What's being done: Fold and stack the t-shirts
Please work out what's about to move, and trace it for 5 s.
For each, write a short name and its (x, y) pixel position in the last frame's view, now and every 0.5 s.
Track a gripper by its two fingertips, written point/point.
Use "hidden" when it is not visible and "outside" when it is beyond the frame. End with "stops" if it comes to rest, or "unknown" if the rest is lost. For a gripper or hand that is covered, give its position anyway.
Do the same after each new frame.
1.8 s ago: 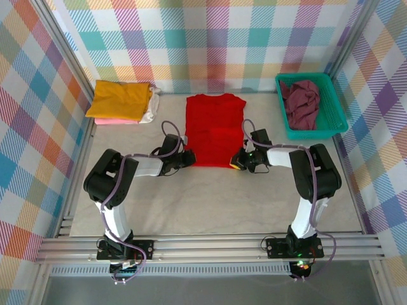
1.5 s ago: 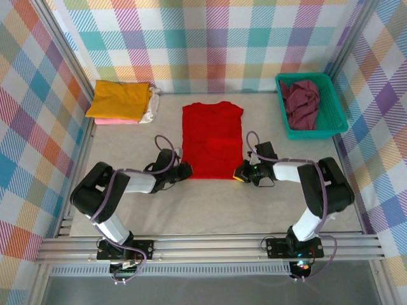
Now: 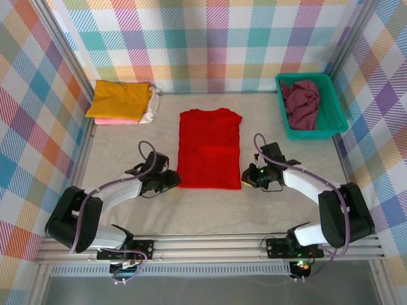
red t-shirt: (209, 149) (209, 149) (209, 149) (209, 149) (209, 149) (209, 149) (209, 149) (209, 149) (208, 153) (209, 166) (210, 161)
robot's left gripper: (173, 184)/(179, 181) (175, 184)/(180, 182) (179, 181)/(179, 181) (181, 179)/(181, 178) (180, 178)/(181, 178) (180, 178)/(181, 178) (180, 178)/(180, 178) (179, 178)/(179, 178) (174, 185)/(175, 185) (177, 201)/(177, 201) (183, 182)/(183, 182)
robot's right gripper: (242, 180)/(243, 181) (242, 180)/(243, 181) (243, 186)/(244, 187) (242, 184)/(246, 187) (236, 182)/(242, 186) (234, 183)/(240, 186) (235, 184)/(239, 186) (235, 184)/(235, 184) (240, 188)/(240, 188) (243, 201)/(243, 201) (241, 186)/(241, 186)

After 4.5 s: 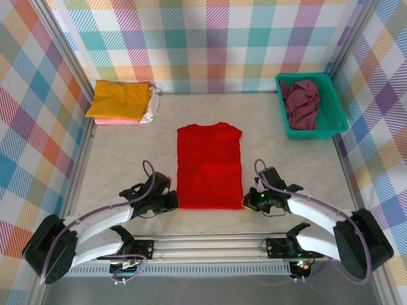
red t-shirt: (209, 167) (210, 160) (210, 153) (210, 146) (210, 144) (210, 143) (210, 140) (210, 134) (211, 135) (211, 143) (210, 151)
robot's left gripper: (177, 203)/(177, 203) (184, 179)/(184, 179) (174, 158)/(174, 158) (176, 138)/(176, 138) (178, 134)/(178, 134) (180, 126)/(181, 126) (180, 124)/(180, 124) (175, 111)/(184, 109) (181, 119)/(186, 119) (192, 139)/(194, 138) (190, 161)/(192, 161)
robot's right gripper: (243, 204)/(243, 204) (241, 183)/(241, 183) (242, 149)/(242, 149) (244, 135)/(244, 135) (242, 131)/(242, 131) (240, 126)/(240, 126) (240, 120)/(240, 120) (238, 107)/(243, 110) (235, 121)/(236, 121) (231, 140)/(231, 140) (233, 163)/(233, 163)

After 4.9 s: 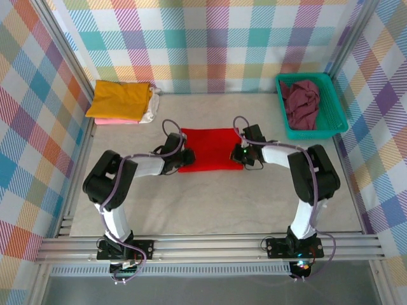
red t-shirt: (211, 150) (210, 155) (209, 155) (209, 154) (209, 154) (208, 153) (203, 149) (196, 139) (189, 125) (171, 102) (153, 90)
robot's left gripper: (190, 157)/(193, 156) (192, 139)/(196, 138) (184, 133)/(187, 133) (169, 123)/(179, 120) (172, 156)/(183, 152) (179, 158)/(187, 156) (187, 154)/(187, 153) (174, 129)/(174, 129) (169, 112)/(170, 112) (156, 85)/(156, 85) (137, 73)/(138, 73)
robot's right gripper: (232, 158)/(232, 158) (230, 144)/(230, 144) (235, 145)/(235, 145) (233, 140)/(236, 142) (233, 155)/(237, 156) (232, 158)/(237, 159) (234, 158)/(238, 160) (242, 148)/(247, 150) (245, 148)/(249, 151) (236, 145)/(247, 149) (224, 146)/(235, 147)

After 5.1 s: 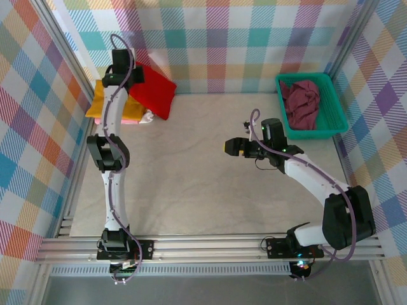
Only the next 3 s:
red t-shirt: (149, 88) (137, 91) (130, 95) stops
robot's left gripper: (135, 73)/(135, 73) (114, 76)/(115, 76) (102, 87)/(103, 87) (80, 88)/(101, 80) (112, 146)/(134, 139) (122, 156)/(144, 152) (128, 153)/(149, 151)
robot's right gripper: (224, 147)/(235, 147) (225, 148)/(236, 149) (225, 147)/(237, 148) (226, 143)/(240, 144) (254, 139)/(277, 138) (271, 147)/(294, 148) (267, 150)/(288, 150)

